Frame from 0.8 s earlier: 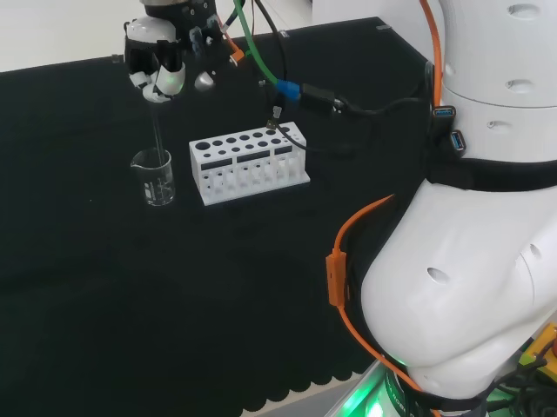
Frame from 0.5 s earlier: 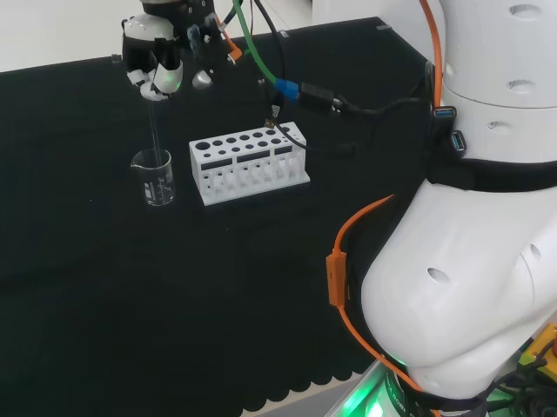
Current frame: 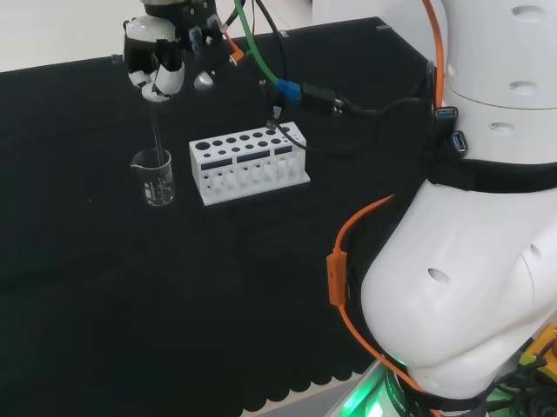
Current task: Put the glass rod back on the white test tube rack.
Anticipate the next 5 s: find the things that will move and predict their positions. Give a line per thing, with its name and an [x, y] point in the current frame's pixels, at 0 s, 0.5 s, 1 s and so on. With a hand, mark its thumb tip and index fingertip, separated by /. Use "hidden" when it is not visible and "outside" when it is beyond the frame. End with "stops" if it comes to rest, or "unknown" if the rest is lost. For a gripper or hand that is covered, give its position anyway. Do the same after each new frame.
clear glass rod: [156, 124] [157, 111] [165, 101] [181, 87] [196, 73] [234, 59] [259, 58] [264, 63] [262, 70] [260, 75] [259, 79]
five-fingered robot hand: [151, 95]/[139, 80] [152, 80]/[141, 64] [169, 62]/[159, 44] [182, 49]/[173, 31] [196, 36]/[187, 18] [234, 25]/[227, 6] [261, 25]/[254, 5] [267, 29]/[259, 10] [264, 37]/[256, 17] [261, 41]/[253, 22] [260, 46]/[252, 26]

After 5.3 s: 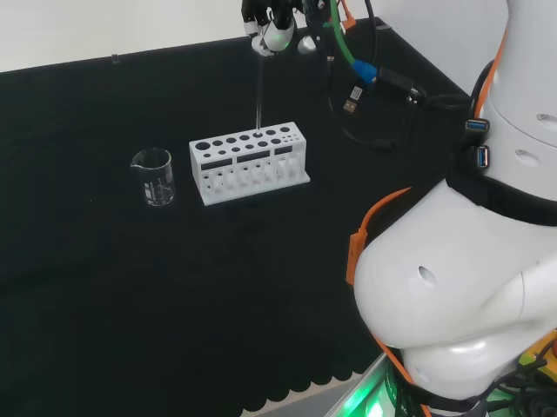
clear glass rod: [259, 83] [260, 85] [260, 89] [254, 98] [254, 102] [255, 106] [256, 109] [256, 112] [256, 114] [256, 114] [260, 114]
five-fingered robot hand: [260, 49]/[252, 30] [260, 52]/[252, 33] [260, 56]/[252, 39] [253, 65]/[245, 49] [252, 69]/[243, 53] [253, 73]/[244, 58] [254, 77]/[245, 63] [255, 81]/[246, 66] [254, 82]/[246, 67] [251, 82]/[242, 60] [249, 80]/[238, 45]

